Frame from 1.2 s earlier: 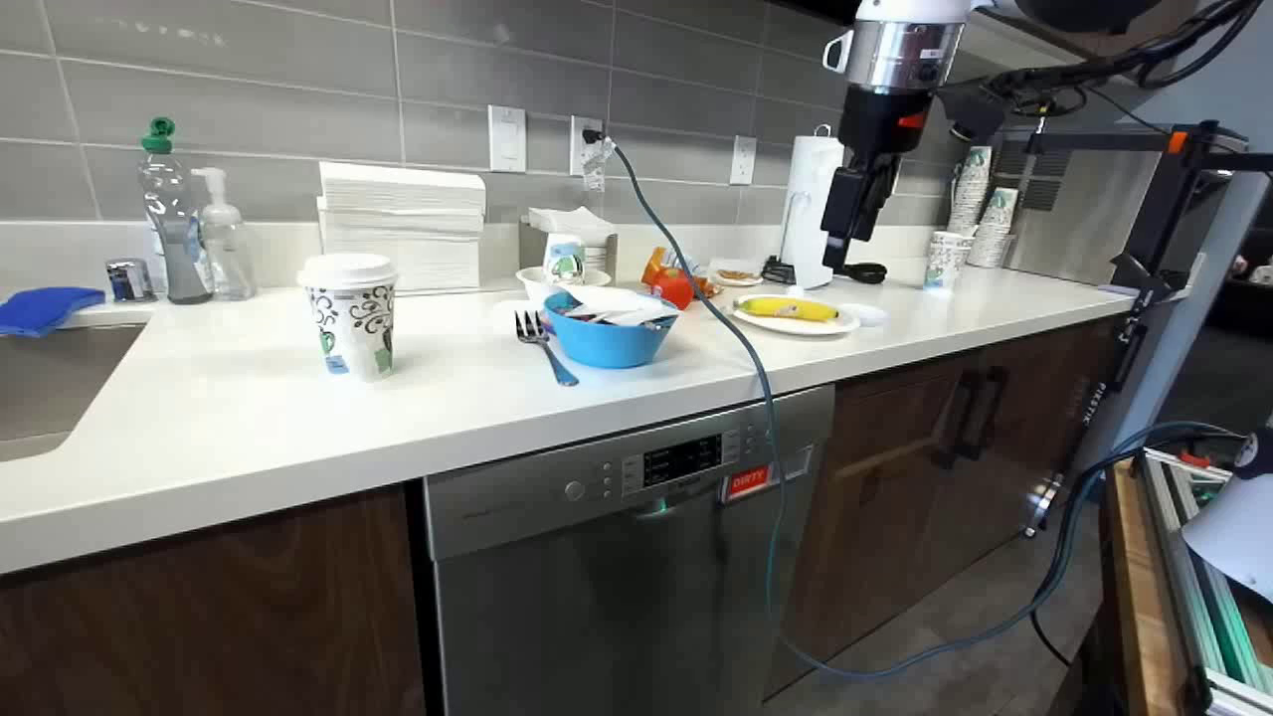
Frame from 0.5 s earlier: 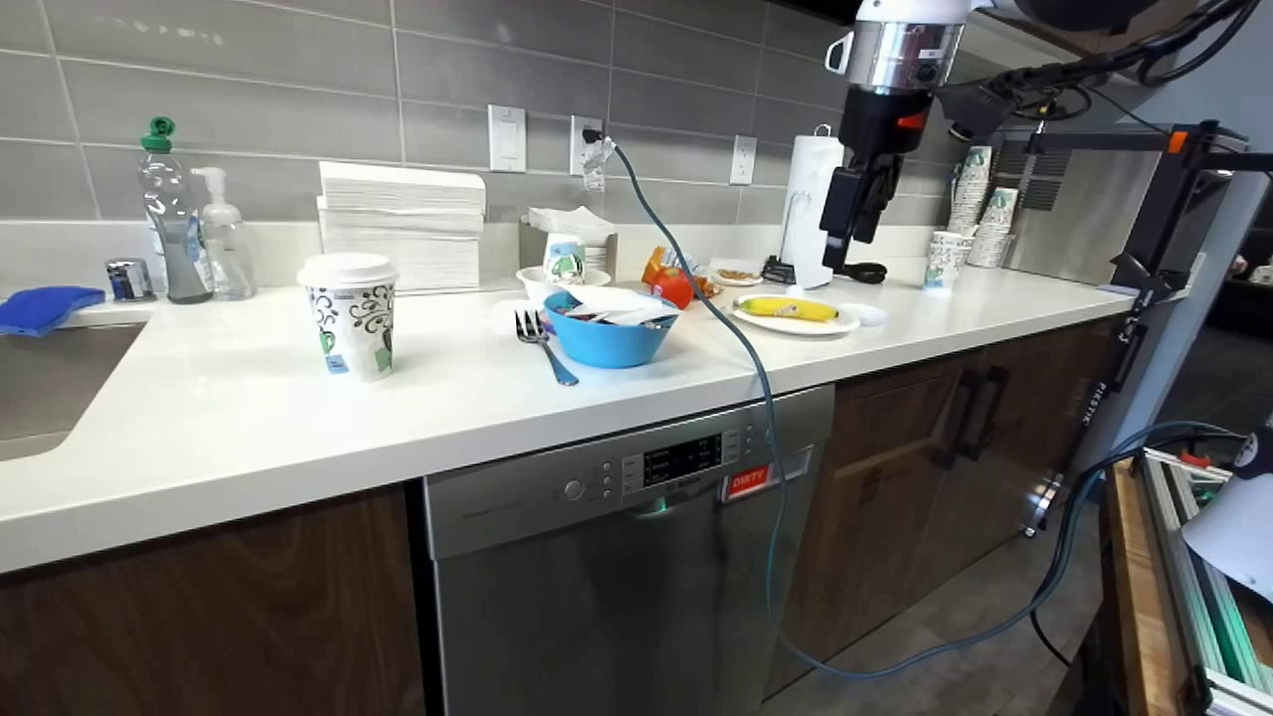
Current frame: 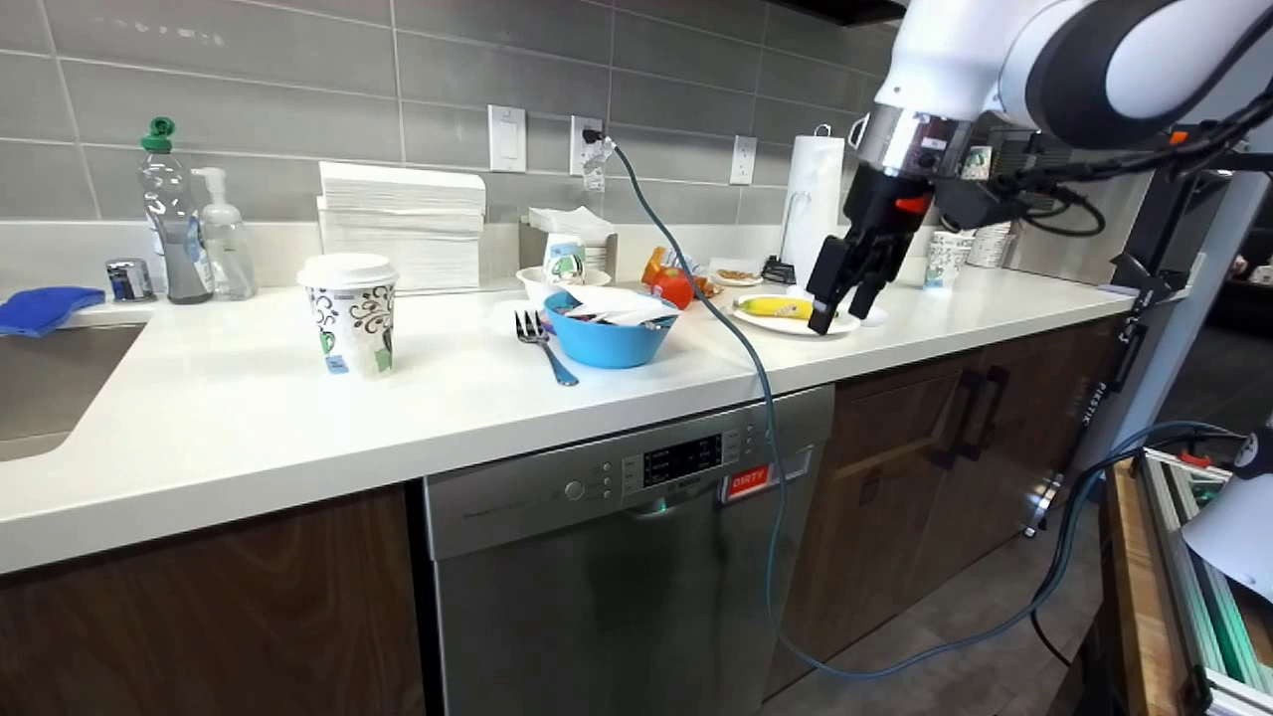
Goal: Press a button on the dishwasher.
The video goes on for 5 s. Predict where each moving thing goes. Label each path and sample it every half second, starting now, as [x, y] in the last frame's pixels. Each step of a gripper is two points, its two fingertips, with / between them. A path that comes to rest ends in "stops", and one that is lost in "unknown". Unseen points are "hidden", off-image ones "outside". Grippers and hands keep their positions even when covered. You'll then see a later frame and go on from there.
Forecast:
gripper: [854, 318]/[817, 333] [850, 404]/[835, 410] [846, 424]/[844, 425] [825, 417]/[825, 418] [813, 425]/[812, 426] [787, 446]/[787, 446] [767, 449]/[767, 449] [776, 467]/[775, 467] [782, 467]/[782, 467] [780, 440]/[780, 440] [776, 427]/[775, 427]

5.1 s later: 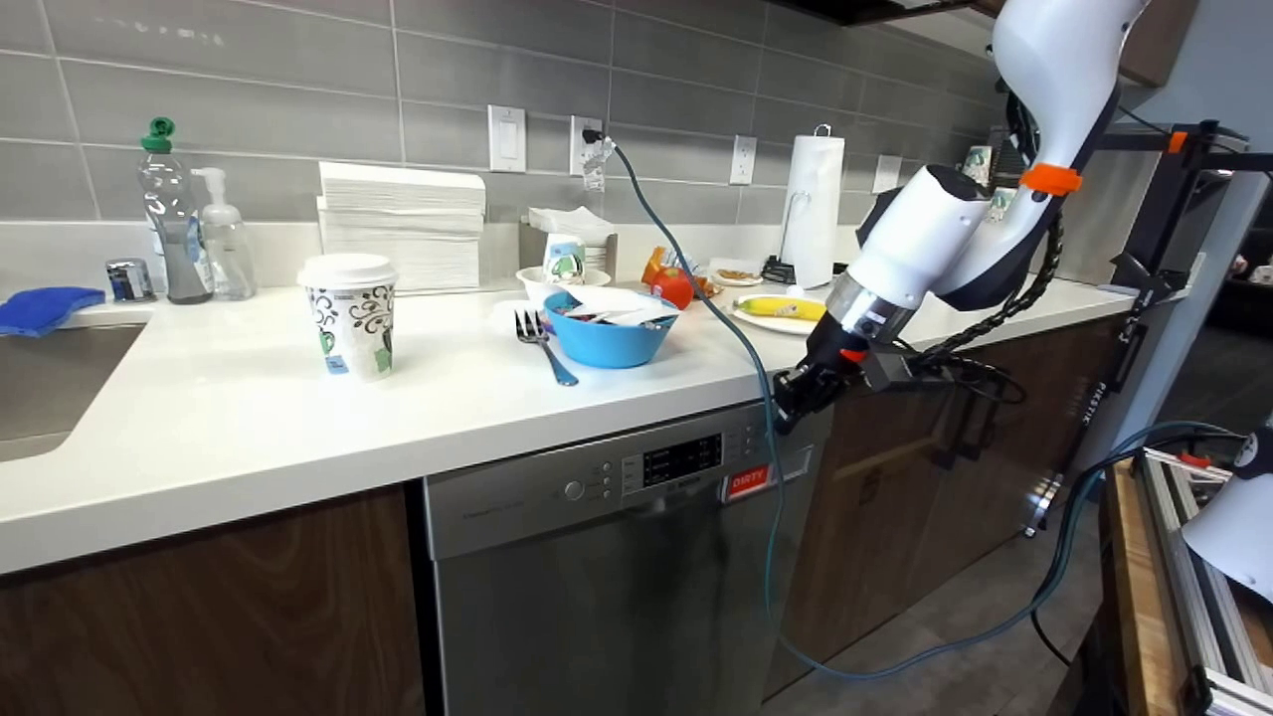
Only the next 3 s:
gripper: [778, 432]/[778, 432] [782, 439]/[781, 439] [775, 443]/[775, 443] [772, 446]/[772, 446] [797, 467]/[796, 467] [886, 479]/[885, 479] [930, 411]/[909, 414]

